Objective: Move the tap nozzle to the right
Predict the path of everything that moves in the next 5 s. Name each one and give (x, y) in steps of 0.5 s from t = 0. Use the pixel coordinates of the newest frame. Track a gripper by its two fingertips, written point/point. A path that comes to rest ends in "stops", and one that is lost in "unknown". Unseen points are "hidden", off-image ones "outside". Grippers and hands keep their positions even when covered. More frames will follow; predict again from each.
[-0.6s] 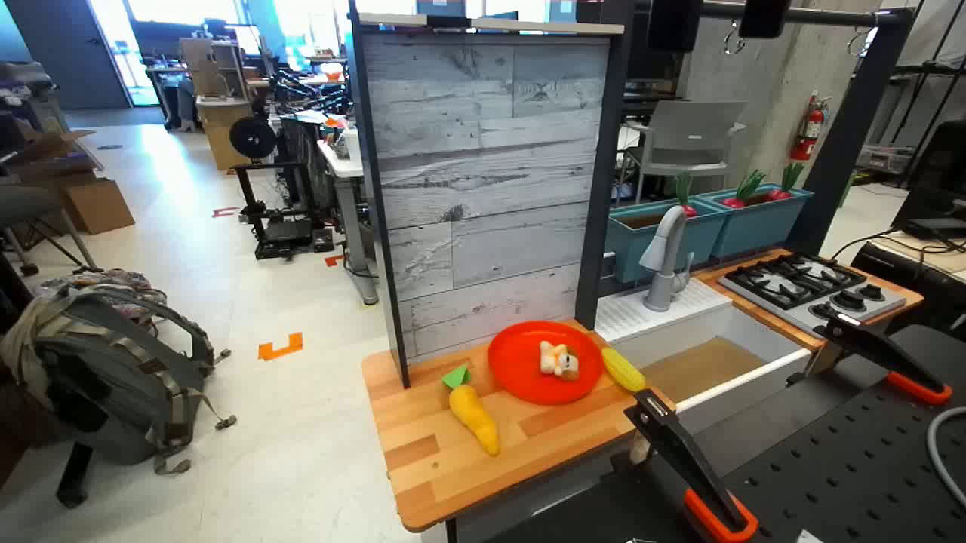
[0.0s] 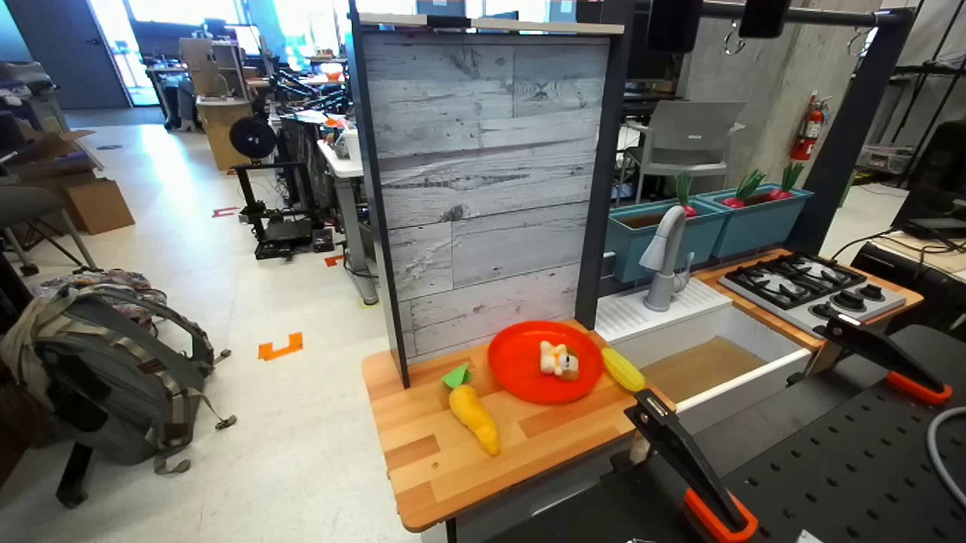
gripper: (758, 32)/(677, 46) (731, 32)/(646, 42) (713, 54)/(634, 51) (718, 82)/(648, 68) (720, 123)/(658, 104) (722, 160)/(664, 141) (703, 198)/(649, 180) (698, 228)/(646, 210) (693, 246)/(641, 227) (688, 249)/(636, 231) (671, 249)/(639, 238)

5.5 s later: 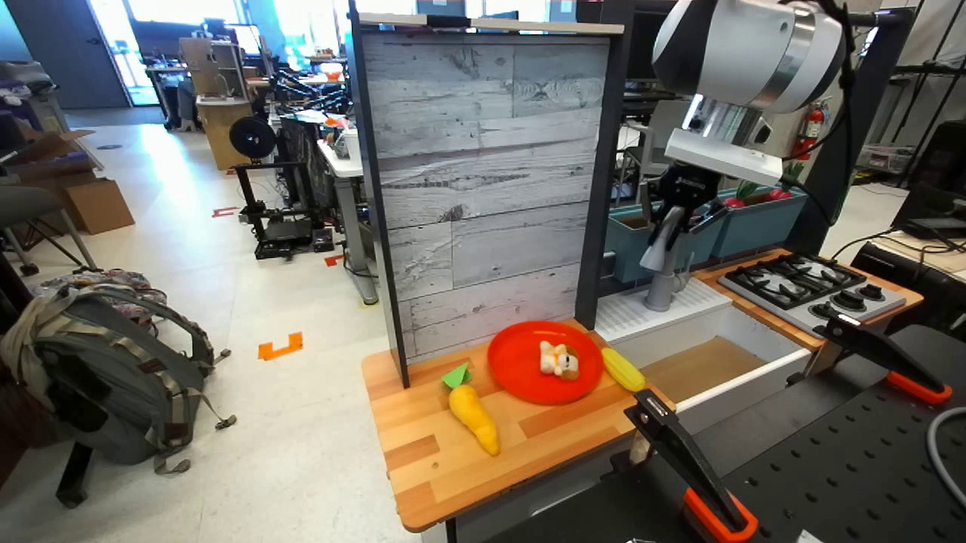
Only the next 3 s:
gray toy tap nozzle: (663, 255) (671, 256) (681, 256) stops
gripper: (667, 249)/(652, 245) (684, 251)/(668, 248) (714, 252)/(699, 251) (728, 251)/(713, 251) (733, 251)/(715, 251) (772, 239)/(727, 242) (788, 202)/(738, 204)

